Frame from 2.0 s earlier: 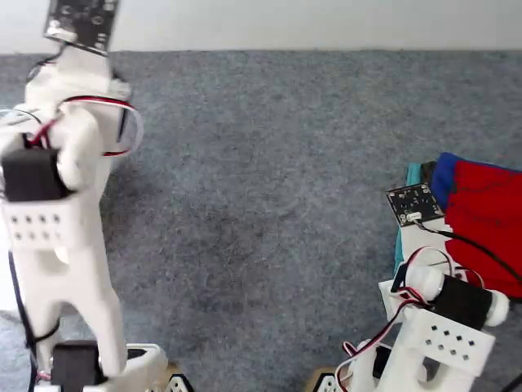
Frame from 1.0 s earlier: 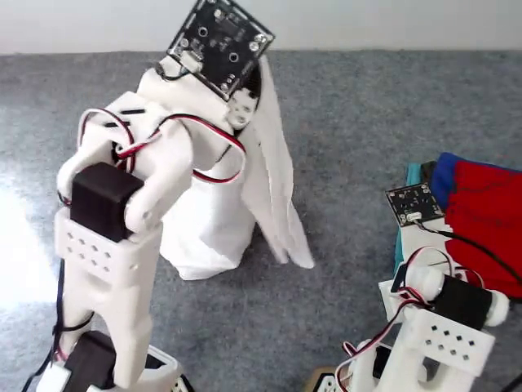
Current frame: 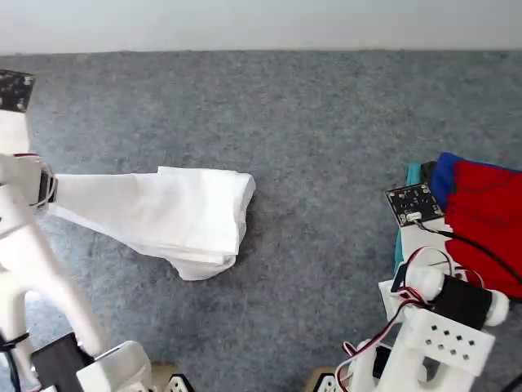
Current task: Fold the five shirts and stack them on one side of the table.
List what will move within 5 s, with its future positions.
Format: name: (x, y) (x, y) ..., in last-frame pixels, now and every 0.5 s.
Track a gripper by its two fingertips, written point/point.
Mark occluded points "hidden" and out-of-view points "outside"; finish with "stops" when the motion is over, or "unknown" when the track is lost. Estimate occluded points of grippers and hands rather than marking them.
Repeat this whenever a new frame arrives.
white printed T-shirt: (171, 212) (168, 219) (164, 226) (162, 231) (162, 231) (162, 231) (166, 229) (176, 223) (186, 217) (185, 207) (157, 216)
left gripper: (42, 192)/(49, 198) (100, 207)/(116, 216) (158, 221)/(183, 233) (204, 233)/(235, 247) (207, 233)/(225, 243) (210, 234)/(223, 242) (208, 218)/(228, 232) (202, 182)/(219, 193) (197, 146)/(211, 154) (177, 85)/(191, 91) (148, 55)/(167, 65)
right gripper: (408, 282)/(418, 279) (408, 282)/(418, 279) (408, 282)/(418, 279) (408, 282)/(418, 279) (408, 282)/(418, 279) (408, 282)/(418, 279) (408, 282)/(418, 279) (408, 282)/(418, 279) (408, 282)/(418, 279) (404, 279)/(414, 276) (383, 265)/(393, 261)

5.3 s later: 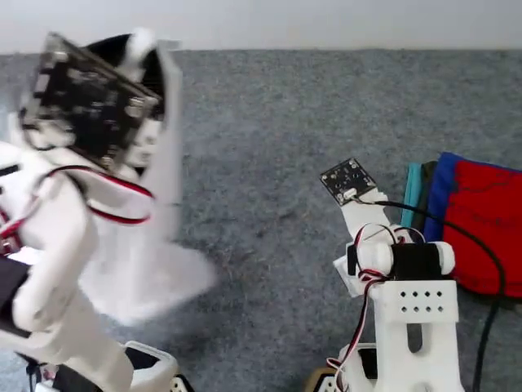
white printed T-shirt: (140, 220) (249, 186) (229, 242) (227, 250) stops
left gripper: (130, 37)/(153, 49) (151, 90)/(170, 104) (126, 226)/(137, 233) (101, 272)/(110, 276) (92, 276)/(101, 280) (93, 276)/(102, 280) stops
right gripper: (371, 257)/(381, 252) (371, 257)/(381, 252) (357, 228)/(372, 220) (301, 201)/(319, 191) (242, 190)/(262, 180) (228, 197)/(245, 186) (228, 199)/(240, 191) (222, 196)/(232, 190) (219, 192)/(230, 186) (222, 192)/(238, 183) (226, 196)/(245, 185)

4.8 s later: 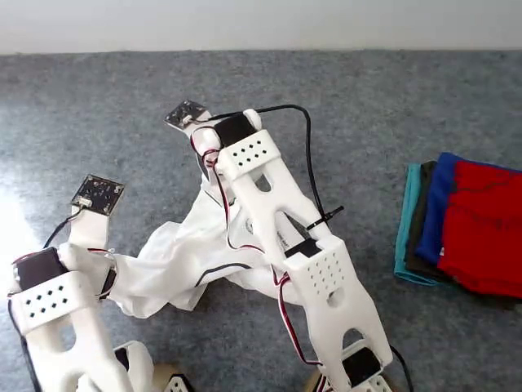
right gripper: (225, 196)/(245, 185) (227, 196)/(246, 185) (229, 196)/(247, 185) (225, 197)/(243, 187) (226, 203)/(243, 192) (235, 209)/(250, 199) (231, 210)/(241, 203) (230, 208)/(238, 203) (233, 202)/(241, 197) (236, 196)/(244, 191) (238, 193)/(247, 187)

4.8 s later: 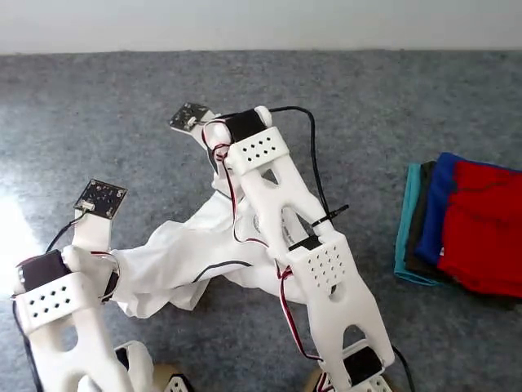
white printed T-shirt: (228, 249) (228, 249) (228, 249) (228, 249) (228, 249) (228, 249) (230, 239) (206, 191) (212, 155) (234, 140) (275, 184)
left gripper: (98, 278)/(107, 283) (98, 278)/(107, 283) (98, 278)/(107, 283) (98, 278)/(107, 283) (98, 278)/(107, 283) (98, 278)/(107, 283) (93, 263)/(102, 268) (28, 160)/(40, 163) (7, 92)/(20, 94) (1, 65)/(14, 66) (8, 131)/(22, 133)
right gripper: (238, 192)/(246, 187) (237, 194)/(248, 187) (235, 195)/(249, 186) (231, 193)/(248, 182) (239, 197)/(252, 189) (247, 198)/(255, 193) (252, 157)/(260, 152) (295, 88)/(305, 83) (351, 37)/(364, 34) (419, 14)/(434, 13) (514, 63)/(520, 59)

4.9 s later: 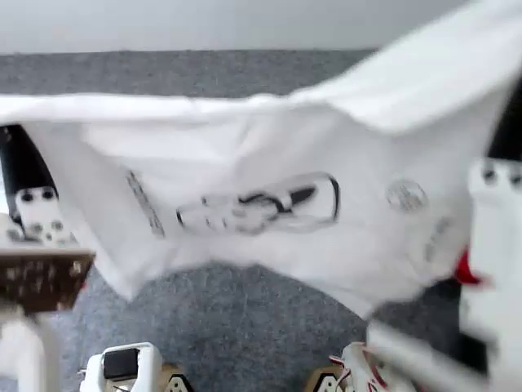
white printed T-shirt: (273, 176) (281, 216) (249, 200) (251, 205) (253, 210) (254, 215) (253, 222) (252, 228) (251, 234) stops
left gripper: (0, 127)/(13, 126) (42, 145)/(55, 163) (91, 122)/(98, 136) (100, 139)/(107, 149) (109, 155)/(117, 162) (116, 172)/(124, 177) (119, 195)/(127, 199) (122, 218)/(129, 220) (125, 241)/(132, 242) (113, 255)/(128, 261) (87, 243)/(113, 250)
right gripper: (514, 69)/(520, 65) (514, 37)/(520, 34) (379, 49)/(391, 45) (373, 74)/(385, 69) (368, 99)/(378, 93) (362, 129)/(372, 123) (358, 181)/(367, 176) (354, 233)/(363, 229) (351, 276)/(359, 271) (351, 272)/(366, 265) (351, 249)/(373, 238)

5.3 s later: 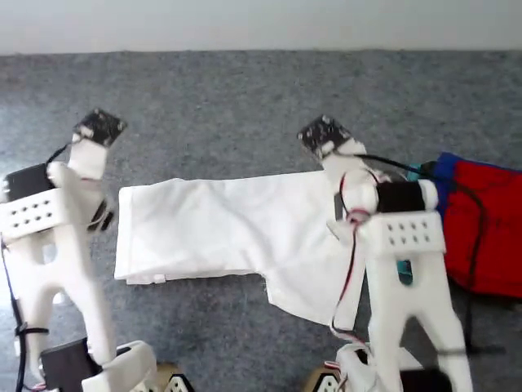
left gripper: (77, 225)/(104, 229) (89, 218)/(116, 222) (101, 211)/(127, 215) (113, 204)/(139, 208) (114, 229)/(140, 232) (116, 253)/(141, 257) (118, 278)/(142, 281) (153, 248)/(178, 255) (240, 260)/(256, 276) (295, 291)/(300, 314) (300, 299)/(304, 323)
right gripper: (349, 225)/(371, 214) (346, 210)/(368, 201) (342, 196)/(365, 188) (338, 181)/(362, 175) (343, 216)/(366, 210) (347, 251)/(371, 245) (351, 286)/(375, 280) (388, 266)/(414, 263) (471, 284)/(490, 290) (511, 309)/(520, 321) (514, 314)/(520, 327)

